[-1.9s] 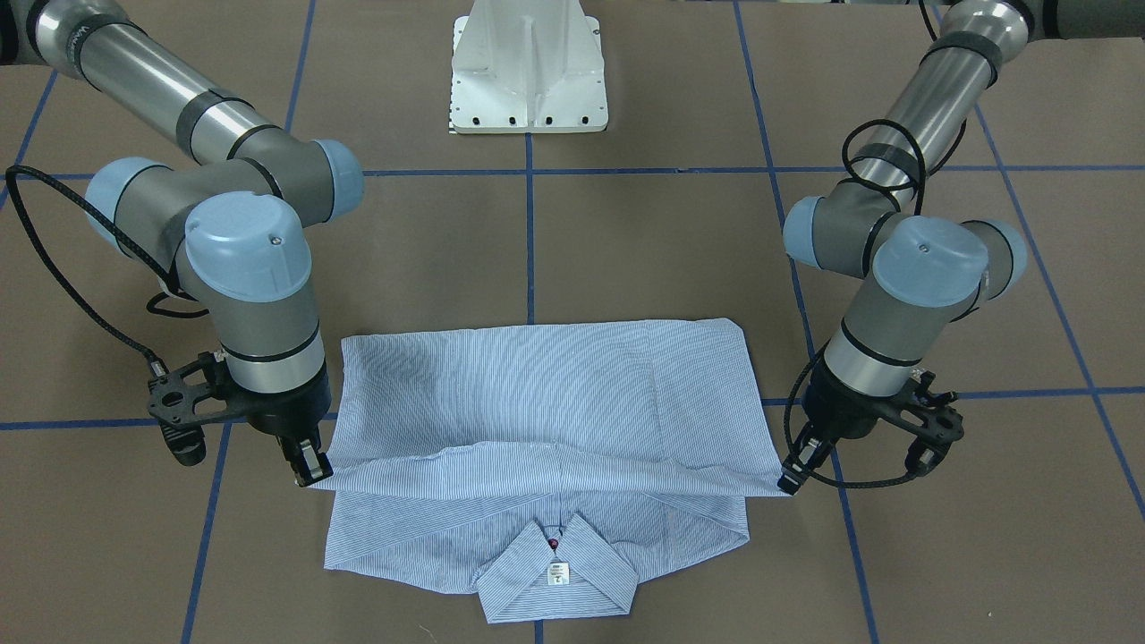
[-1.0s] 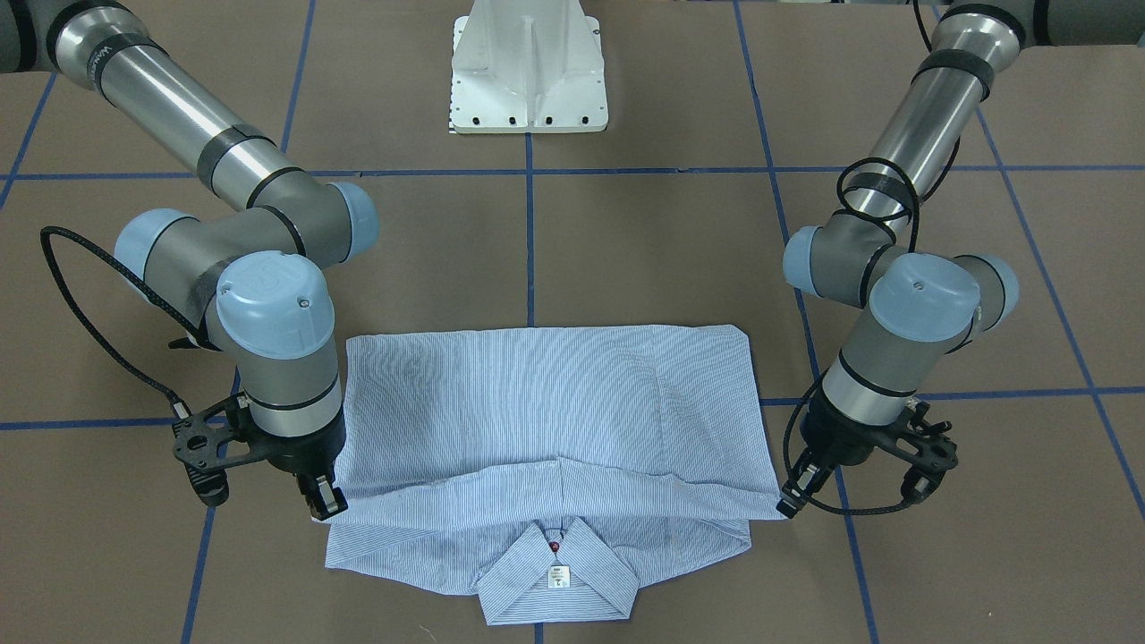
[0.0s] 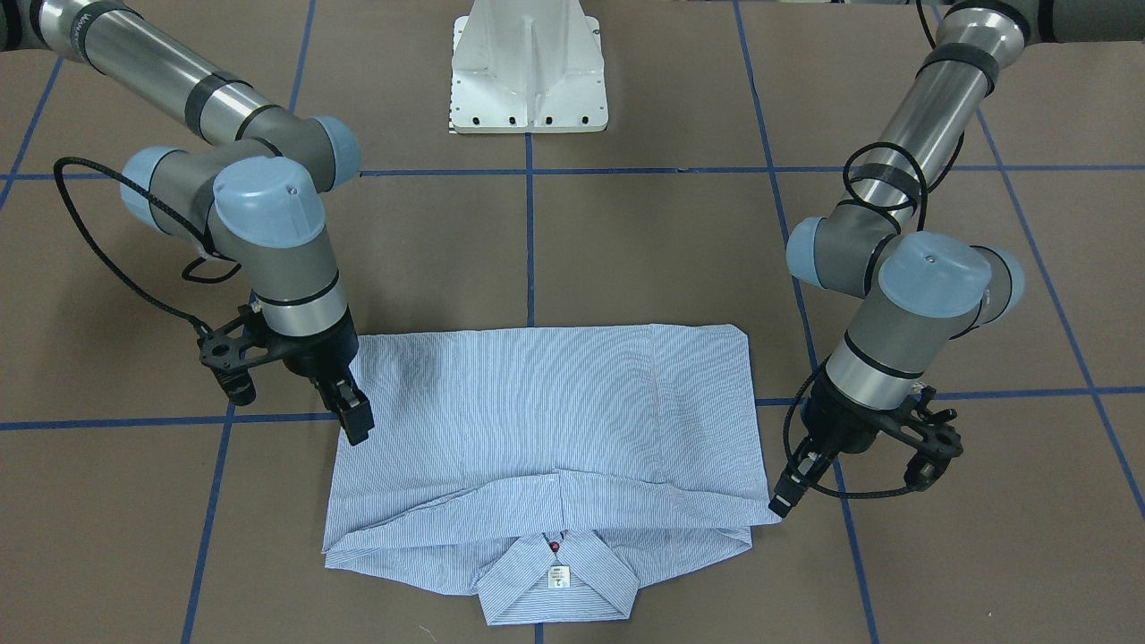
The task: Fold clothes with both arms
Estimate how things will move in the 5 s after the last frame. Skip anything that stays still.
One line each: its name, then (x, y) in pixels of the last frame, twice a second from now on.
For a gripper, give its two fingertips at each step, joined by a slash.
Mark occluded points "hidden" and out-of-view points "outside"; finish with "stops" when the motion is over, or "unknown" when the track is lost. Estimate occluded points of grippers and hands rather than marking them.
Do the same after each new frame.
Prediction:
light blue striped shirt: (542, 460) (542, 460) (542, 460) (538, 452) (524, 420) (510, 388) (494, 345) (472, 273) (470, 263) stops
robot's left gripper: (784, 502)/(776, 512) (793, 498)/(785, 508) (799, 495)/(792, 505) (799, 494)/(791, 503) (804, 490)/(797, 499) (800, 485)/(793, 494) (770, 456)/(760, 465) (716, 387)/(691, 394) (719, 285)/(680, 286) (685, 259)/(648, 266) (670, 271)/(635, 283)
robot's right gripper: (359, 443)/(337, 410) (366, 358)/(342, 331) (365, 352)/(341, 325) (367, 357)/(349, 335) (364, 351)/(363, 349) (378, 303)/(377, 302) (404, 178)/(403, 178) (417, 94)/(417, 94) (428, 80)/(407, 63) (412, 141)/(383, 109) (402, 170)/(373, 137)

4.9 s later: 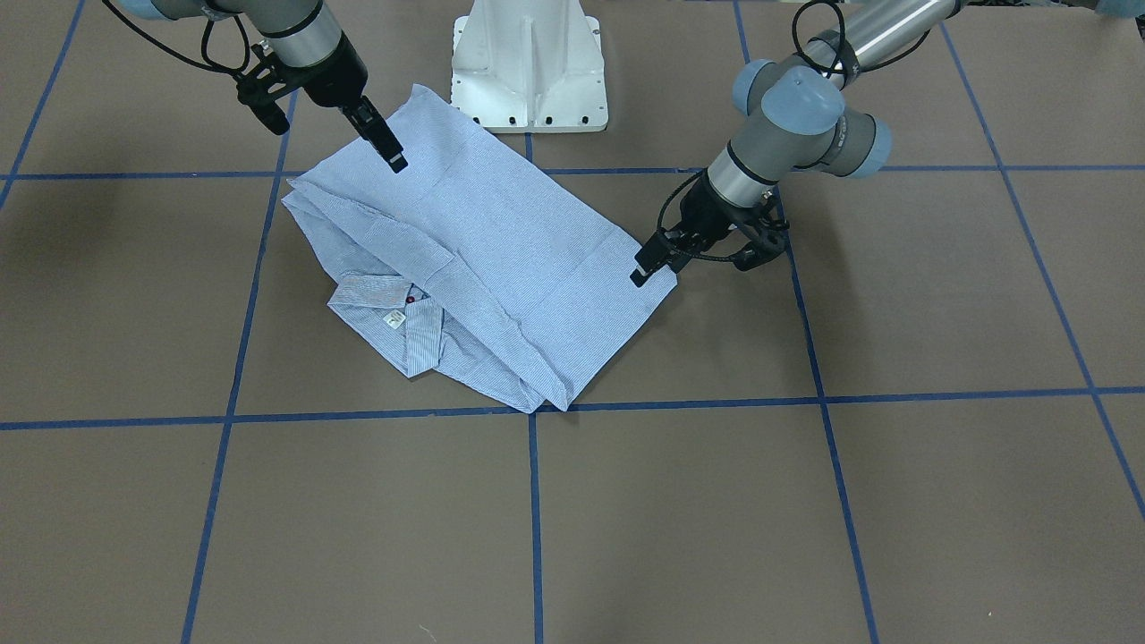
light blue striped shirt: (469, 256) (469, 256) (469, 256) (470, 257) (483, 275) (511, 315) (539, 356) stops
robot's left gripper: (669, 271)/(635, 283) (674, 274)/(642, 286) (674, 275)/(645, 288) (665, 281)/(651, 288) (675, 295)/(675, 296) (696, 382)/(695, 382) (662, 498)/(659, 498) (729, 504)/(671, 512) (809, 422)/(750, 420) (860, 364)/(805, 358) (878, 348)/(824, 343)
robot's right gripper: (402, 169)/(373, 136) (400, 175)/(372, 142) (401, 177)/(372, 144) (403, 177)/(374, 144) (418, 176)/(389, 141) (417, 182)/(389, 146) (414, 185)/(385, 149) (419, 195)/(387, 163) (460, 202)/(407, 186) (471, 191)/(409, 192) (490, 203)/(432, 209)

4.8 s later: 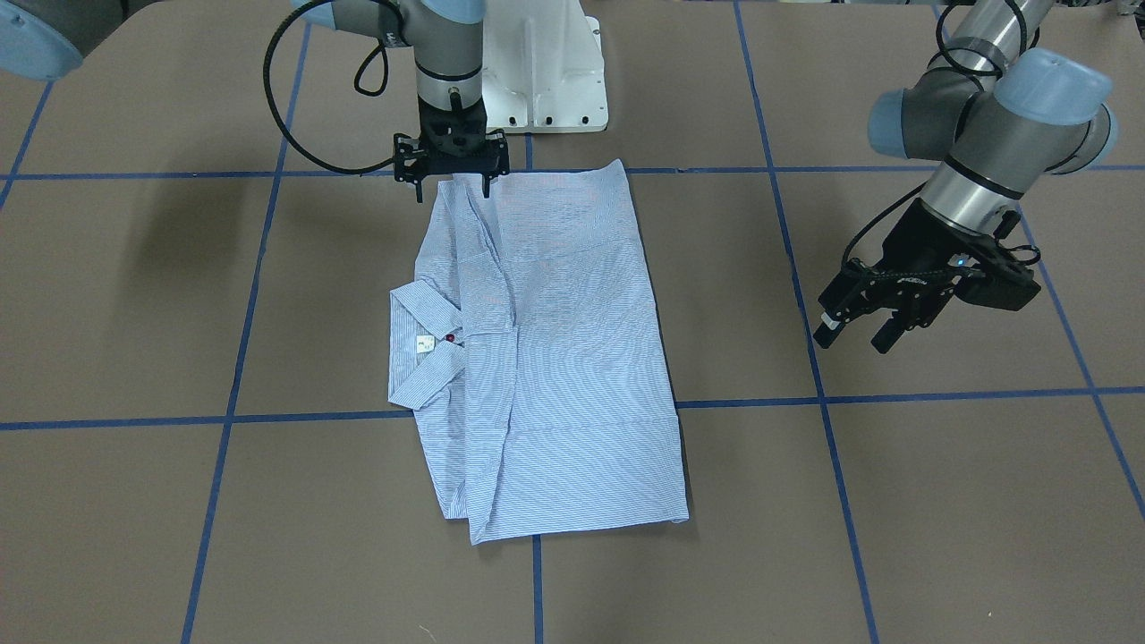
robot's right gripper: (483, 196)/(423, 201) (487, 209)/(431, 215) (479, 213)/(425, 219) (477, 216)/(424, 224) (447, 234)/(393, 242) (401, 225)/(344, 234) (421, 226)/(362, 235) (458, 247)/(400, 256) (446, 280)/(388, 290) (385, 296)/(324, 309) (388, 295)/(324, 307)

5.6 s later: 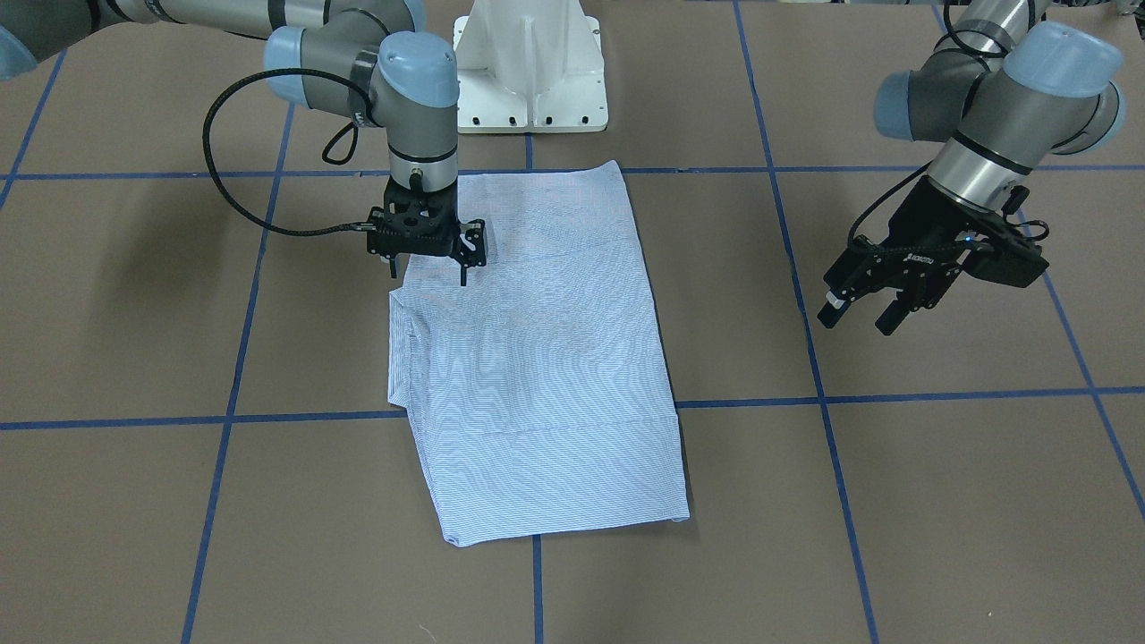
robot's left gripper: (879, 332)/(825, 325) (877, 330)/(824, 322) (878, 330)/(824, 322) (879, 331)/(825, 322) (879, 330)/(825, 321) (881, 328)/(827, 320) (881, 326)/(827, 317) (880, 323)/(826, 314) (822, 286)/(779, 281) (693, 193)/(659, 193) (650, 173)/(620, 180)
robot's right gripper: (459, 284)/(397, 279) (471, 242)/(424, 219) (463, 218)/(430, 188) (459, 210)/(431, 179) (459, 207)/(433, 180) (457, 211)/(431, 184) (457, 213)/(434, 190) (449, 203)/(448, 203) (451, 194)/(451, 194) (450, 186)/(450, 185) (451, 184)/(450, 183)

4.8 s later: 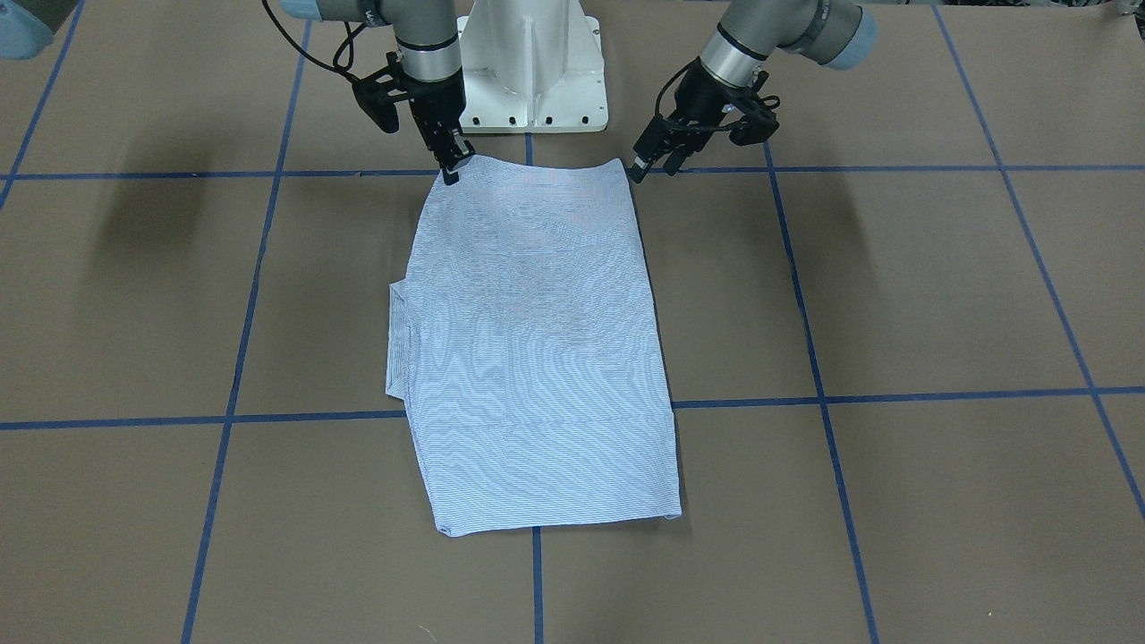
light blue striped shirt: (535, 351) (535, 351) (535, 351) (535, 349) (535, 340) (535, 329) (536, 351) (539, 376) (546, 404) (549, 423) (549, 431)
robot's left gripper: (664, 175)/(632, 181) (635, 173)/(608, 181) (620, 171)/(604, 176) (610, 171)/(610, 172) (601, 127)/(601, 127) (625, 141)/(624, 141) (629, 191)/(629, 191) (635, 251)/(634, 251) (664, 336)/(664, 337) (674, 403)/(673, 403) (655, 470)/(654, 470)
robot's right gripper: (451, 184)/(451, 183) (451, 184)/(450, 183) (450, 184)/(450, 183) (451, 183)/(450, 183) (449, 168)/(449, 167) (424, 179)/(424, 178) (424, 229)/(424, 228) (437, 287)/(437, 286) (456, 362)/(455, 361) (459, 420)/(459, 419) (453, 446)/(452, 445)

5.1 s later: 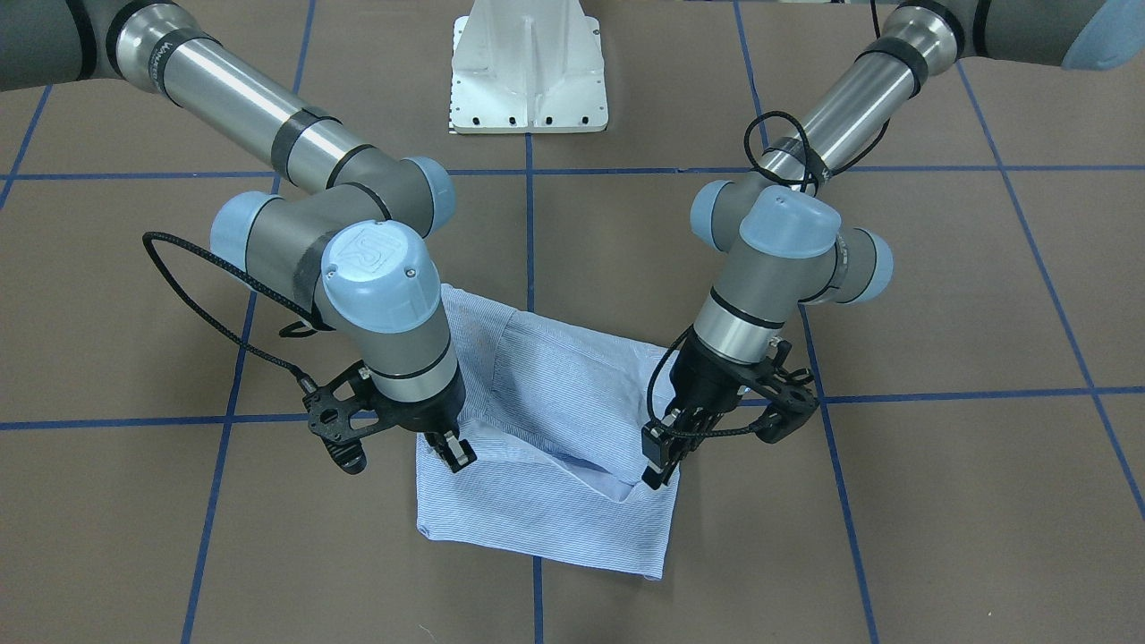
robot's left gripper: (655, 481)/(652, 483) (694, 523)/(661, 545) (723, 519)/(679, 544) (786, 460)/(737, 466) (822, 425)/(769, 419) (824, 413)/(769, 402) stops
robot's right gripper: (450, 454)/(449, 452) (436, 507)/(421, 485) (453, 518)/(412, 463) (471, 480)/(428, 432) (467, 464)/(419, 426) (451, 456)/(417, 435) (456, 441)/(431, 427) (460, 431)/(435, 417) (450, 422)/(425, 409) (452, 420)/(429, 408) (439, 419)/(438, 418)

